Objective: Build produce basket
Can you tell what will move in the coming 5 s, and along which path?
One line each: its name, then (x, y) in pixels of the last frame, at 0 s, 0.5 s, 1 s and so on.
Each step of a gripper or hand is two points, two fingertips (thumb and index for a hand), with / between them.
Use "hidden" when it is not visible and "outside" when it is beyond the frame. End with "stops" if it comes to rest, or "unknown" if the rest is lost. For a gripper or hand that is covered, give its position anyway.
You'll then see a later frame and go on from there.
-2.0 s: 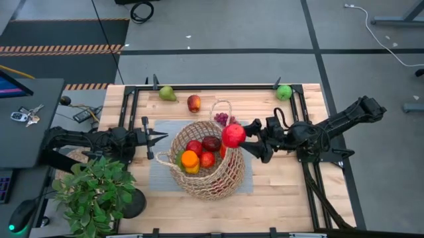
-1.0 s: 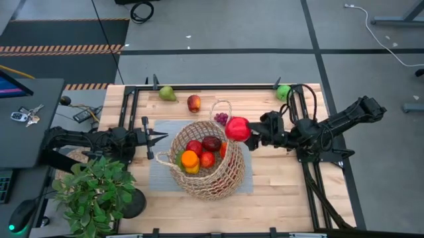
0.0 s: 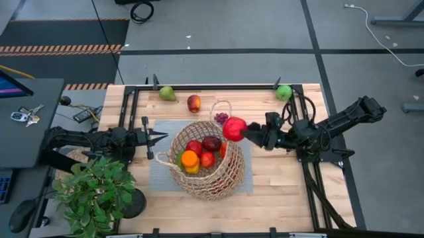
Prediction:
red pomegranate: (235, 129) (234, 129) (234, 128) (233, 125) (221, 136) (205, 151) (198, 148) (193, 145) (192, 142) (190, 139) (197, 146)
robot's right gripper: (240, 131)/(235, 127) (236, 140)/(238, 119) (236, 140)/(239, 118) (234, 135)/(238, 114) (234, 144)/(235, 123) (208, 161)/(207, 139) (192, 160)/(192, 141) (198, 156)/(197, 137) (198, 149)/(198, 129) (191, 145)/(190, 126) (204, 156)/(200, 139)

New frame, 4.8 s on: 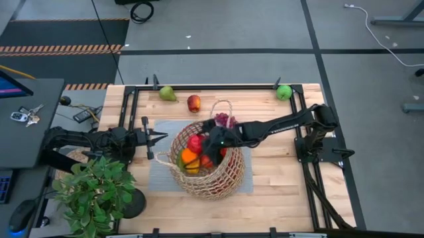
red pomegranate: (196, 143) (198, 149) (203, 146) (210, 153) (217, 160) (221, 164) stops
small orange: (189, 156) (189, 159) (191, 164) (193, 170) (195, 175) (196, 178) stops
robot's right gripper: (200, 152)/(196, 134) (204, 158)/(199, 141) (201, 157)/(196, 138) (201, 138)/(202, 118) (223, 110)/(231, 91) (241, 79)/(254, 63) (240, 69)/(254, 58) (258, 71)/(271, 65) (267, 80)/(282, 75) (267, 85)/(282, 82) (268, 85)/(282, 79)

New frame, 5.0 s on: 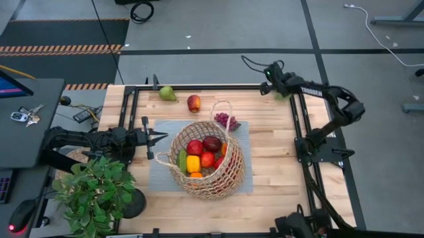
green apple: (284, 93) (284, 93) (283, 93) (281, 93) (275, 90) (252, 86) (225, 95) (204, 113) (192, 129) (192, 129) (194, 125)
human hand: outside outside (308, 223)/(324, 217) (304, 220)/(319, 213) (300, 226)/(314, 218) outside outside outside outside outside outside
robot's right gripper: (268, 85)/(282, 79) (276, 98)/(287, 88) (283, 103)/(290, 90) (283, 103)/(288, 90) (280, 99)/(284, 86) (250, 94)/(259, 82) (216, 103)/(222, 89) (187, 126)/(192, 108) (181, 138)/(185, 119) (186, 131)/(187, 114) (190, 127)/(189, 113)

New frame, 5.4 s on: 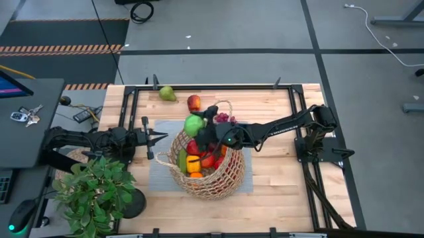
green apple: (194, 126) (193, 126) (190, 138) (193, 126) (196, 115) (198, 105) (200, 98) (194, 111) (189, 122) (188, 124) (188, 139)
robot's right gripper: (187, 130)/(191, 112) (182, 134)/(191, 120) (179, 149)/(184, 137) (182, 118)/(178, 118) (193, 104)/(182, 110) (195, 95)/(182, 108) (198, 84)/(184, 99) (184, 114)/(179, 112) (178, 136)/(177, 117) (180, 139)/(177, 121) (180, 150)/(177, 133)

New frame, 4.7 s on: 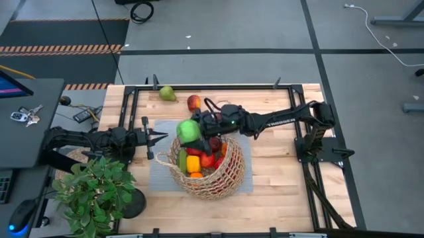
red pomegranate: (221, 164) (221, 164) (221, 164) (221, 164) hidden (219, 166) (218, 171) (215, 177) (212, 179) stops
green apple: (188, 131) (188, 144) (193, 144) (197, 144) (200, 156) (199, 154) (197, 145) stops
woven basket: (207, 160) (207, 160) (207, 160) (207, 160) (207, 161) (207, 159) (205, 161) (203, 169) stops
robot's right gripper: (180, 145)/(177, 129) (181, 158)/(179, 139) (183, 144)/(191, 124) (191, 145)/(195, 127) (196, 164)/(195, 146) (194, 164)/(194, 144) (190, 158)/(193, 138) (195, 155)/(197, 135) (195, 160)/(195, 141) (193, 157)/(195, 138) (193, 161)/(195, 145)

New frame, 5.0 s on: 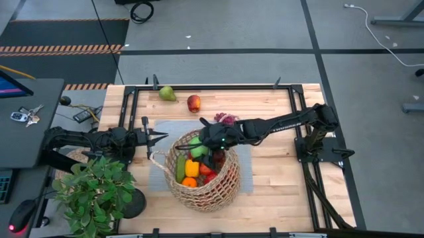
green apple: (198, 147) (197, 149) (198, 149) (200, 143) (196, 143) (192, 143) (189, 143) (189, 143) (188, 146) (185, 152) (183, 159)
robot's left gripper: (168, 134)/(168, 135) (168, 134)/(168, 136) (168, 134)/(168, 136) (168, 134)/(168, 135) (168, 134)/(168, 135) (163, 137)/(163, 138) (169, 118)/(169, 119) (186, 118)/(186, 119) (188, 132)/(188, 134) (182, 135)/(182, 136) (180, 137)/(180, 138)
robot's right gripper: (193, 161)/(195, 145) (190, 163)/(190, 145) (193, 163)/(194, 146) (196, 161)/(198, 142) (194, 162)/(197, 142) (184, 162)/(187, 142) (180, 156)/(185, 137) (177, 149)/(184, 132) (183, 153)/(189, 136) (194, 149)/(200, 131) (197, 147)/(203, 127)

